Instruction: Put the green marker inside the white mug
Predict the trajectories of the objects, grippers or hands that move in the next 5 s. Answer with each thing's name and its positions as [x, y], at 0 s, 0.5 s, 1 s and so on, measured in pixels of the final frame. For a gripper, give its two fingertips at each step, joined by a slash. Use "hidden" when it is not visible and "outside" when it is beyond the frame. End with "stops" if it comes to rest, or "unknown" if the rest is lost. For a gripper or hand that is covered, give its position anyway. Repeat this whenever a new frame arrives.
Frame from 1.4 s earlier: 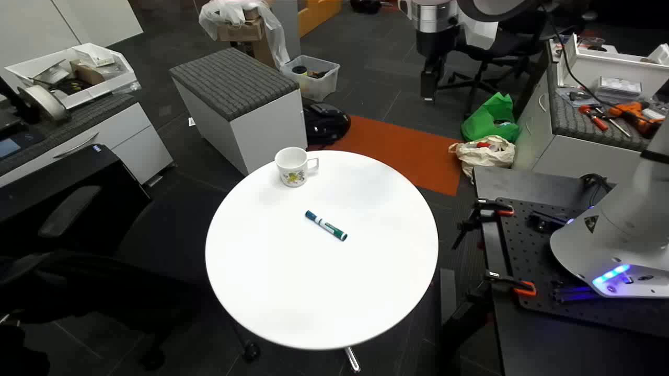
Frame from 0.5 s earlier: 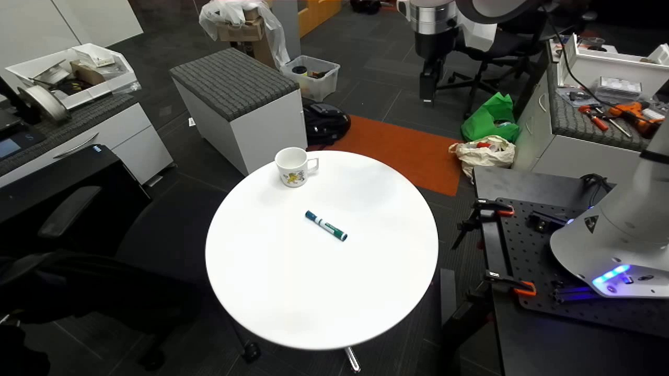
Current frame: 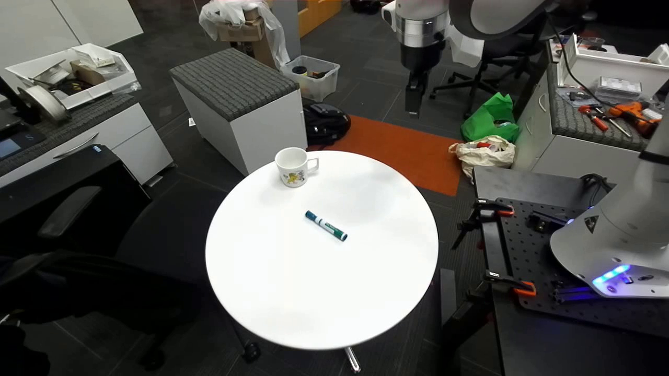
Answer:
gripper: [421, 89]/[414, 116] [406, 106]/[395, 135] [390, 130]/[374, 158] [364, 154]/[346, 181] [348, 172]/[329, 198] [342, 187]/[323, 214] [342, 186]/[324, 213] [339, 200]/[322, 227] [319, 214]/[299, 238] [319, 217]/[298, 240] [308, 228]/[298, 239]

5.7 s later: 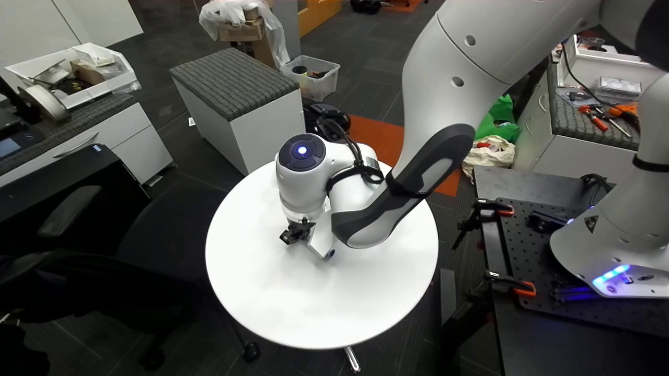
gripper: [305, 230]/[301, 235] [309, 216]/[304, 221] [307, 201]/[302, 206] [308, 179]/[302, 184] [307, 157]/[301, 161] [312, 138]/[305, 141] [316, 116]/[310, 118] [315, 111]/[309, 113] [312, 110]/[306, 112] [306, 114]/[300, 114] [294, 119]/[288, 120]

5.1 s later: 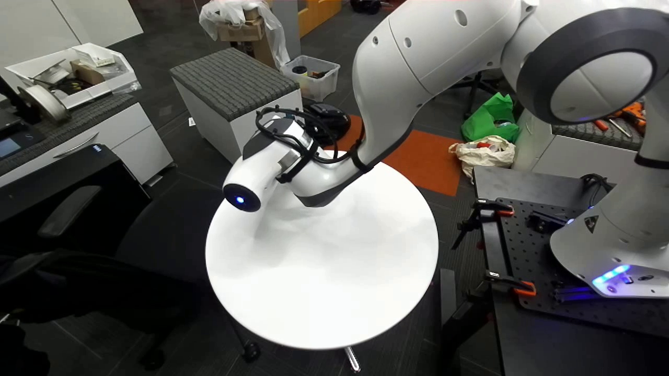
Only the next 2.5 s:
gripper: [293, 120]/[286, 121] [297, 123]/[276, 126] [301, 127]/[271, 132] [307, 123]/[276, 129] [300, 141]/[269, 154] [302, 148]/[274, 166]

